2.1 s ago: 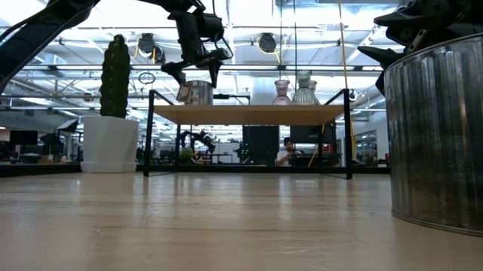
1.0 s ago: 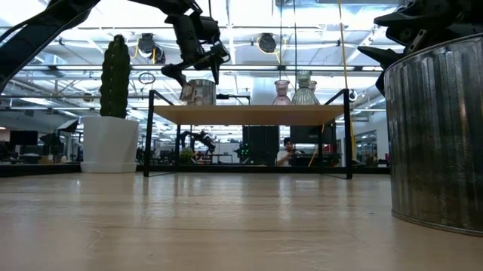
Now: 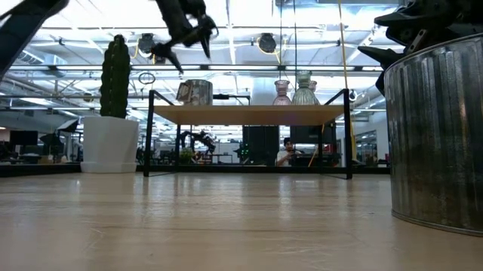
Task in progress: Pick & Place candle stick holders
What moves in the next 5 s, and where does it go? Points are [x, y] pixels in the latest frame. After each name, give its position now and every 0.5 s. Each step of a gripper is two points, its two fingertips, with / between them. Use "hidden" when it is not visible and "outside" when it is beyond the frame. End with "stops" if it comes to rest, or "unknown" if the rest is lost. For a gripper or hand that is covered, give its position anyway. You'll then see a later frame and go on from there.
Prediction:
robot's left gripper: [185, 73]/[209, 60] [194, 16]/outside outside outside outside [278, 26]/outside [280, 25]/outside [216, 29]/outside [219, 16]/outside [236, 62]/[288, 38] [239, 99]/[293, 75]
robot's right gripper: [372, 24]/[360, 49] [390, 10]/[374, 38] outside/[389, 29] outside/[389, 29] [410, 0]/[389, 31] [409, 4]/[389, 34] outside/[396, 27] outside/[400, 8] [469, 3]/[425, 39] [466, 13]/[424, 50] [453, 20]/[420, 56]

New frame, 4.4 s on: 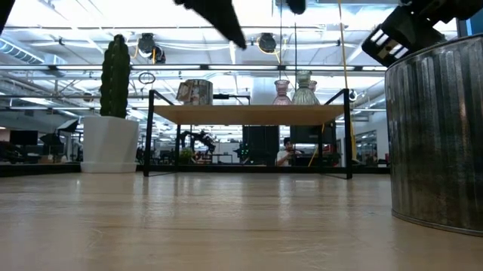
ribbed metal candle holder: [466, 135] [466, 135] [466, 135] [466, 135] [466, 135] [465, 135] [469, 133] [457, 125] [433, 126] [402, 124] [361, 107]
robot's left gripper: [243, 46]/[294, 17] [234, 91]/[287, 72] [211, 113]/[252, 78] [201, 122]/[233, 81] [205, 118]/[234, 82] [206, 117]/[235, 81] [218, 108]/[249, 63] [232, 95]/[270, 33] [245, 86]/[284, 19] [251, 88]/[287, 32] [254, 88]/[284, 42]
robot's right gripper: [466, 11]/[422, 47] [454, 20]/[419, 55] [440, 58]/[410, 89] [415, 82]/[389, 109] [416, 94]/[399, 113] [437, 109]/[415, 129] [423, 121]/[417, 126] [402, 130]/[402, 130] [389, 118]/[389, 118] [354, 115]/[354, 115] [317, 88]/[317, 88]

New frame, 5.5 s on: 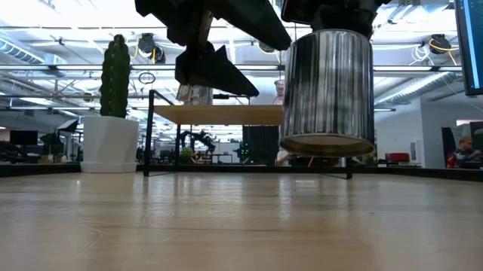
ribbed metal candle holder: [329, 93] [330, 93] [317, 94] [318, 90] [312, 85] [304, 83] [301, 85] [298, 89] [277, 100] [250, 64] [246, 49]
robot's left gripper: [258, 93]/[288, 49] [259, 101]/[288, 54] [262, 101]/[290, 58] [284, 115]/[316, 76] [299, 108]/[330, 68] [305, 98]/[336, 58] [302, 101]/[330, 67] [301, 101]/[330, 64] [284, 118]/[317, 82] [248, 80]/[277, 49] [243, 51]/[268, 34]
robot's right gripper: [309, 83]/[309, 83] [309, 83]/[309, 83] [303, 84]/[303, 85] [301, 80]/[301, 80] [292, 72]/[292, 72] [287, 68]/[287, 68] [288, 68]/[288, 68] [286, 70]/[286, 70] [297, 57]/[292, 73] [335, 46]/[329, 59] [351, 37]/[346, 49]

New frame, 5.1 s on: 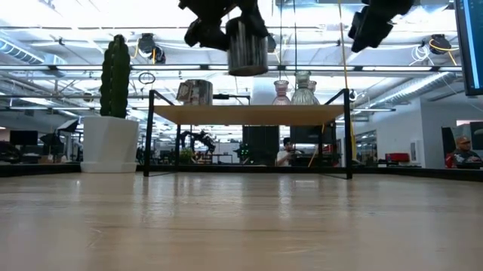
ribbed metal candle holder: [247, 47] [235, 57] [239, 75] [238, 78] [237, 83] [235, 88] [238, 90] stops
robot's left gripper: [243, 49]/[268, 35] [228, 57]/[252, 49] [231, 70]/[255, 63] [232, 81]/[256, 75] [229, 84]/[253, 79] [227, 86]/[253, 81] [229, 83]/[255, 78] [236, 66]/[259, 59] [245, 44]/[263, 38] [264, 65]/[273, 62] [266, 77]/[273, 74]
robot's right gripper: [360, 42]/[355, 53] [375, 37]/[368, 47] [371, 34]/[365, 44] [369, 32]/[363, 42] stops

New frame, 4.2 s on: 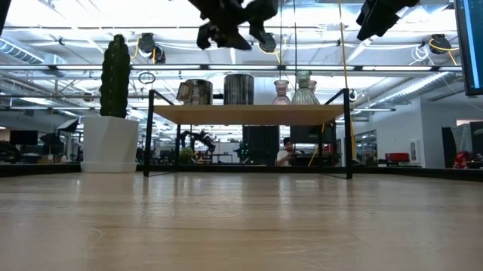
robot's left gripper: [253, 47]/[267, 41] [266, 70]/[273, 67] [264, 77]/[272, 74] [257, 81]/[265, 79] [251, 87]/[259, 85] [248, 86]/[256, 84] [248, 86]/[256, 84] [247, 84]/[255, 82] [243, 21]/[251, 17] [203, 20]/[210, 19] [204, 57]/[209, 54]

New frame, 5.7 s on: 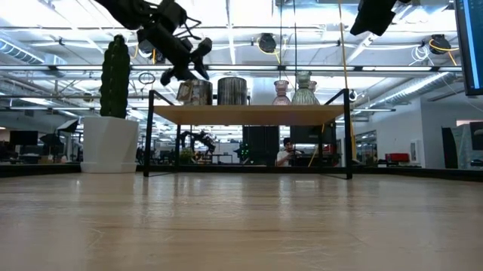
robot's left gripper: [205, 83]/[210, 79] [202, 92]/[207, 88] [201, 94]/[206, 90] [202, 94]/[208, 90] [203, 94]/[209, 90] [203, 95]/[208, 91] [198, 66]/[203, 63] [215, 11]/[219, 4] outside outside [275, 9]/outside
robot's right gripper: [358, 23]/[354, 35] [358, 23]/[354, 35] [358, 23]/[354, 35] [358, 23]/[354, 35] [358, 23]/[354, 34] [358, 23]/[354, 34] [359, 23]/[355, 34] [402, 31]/[394, 44] outside outside outside

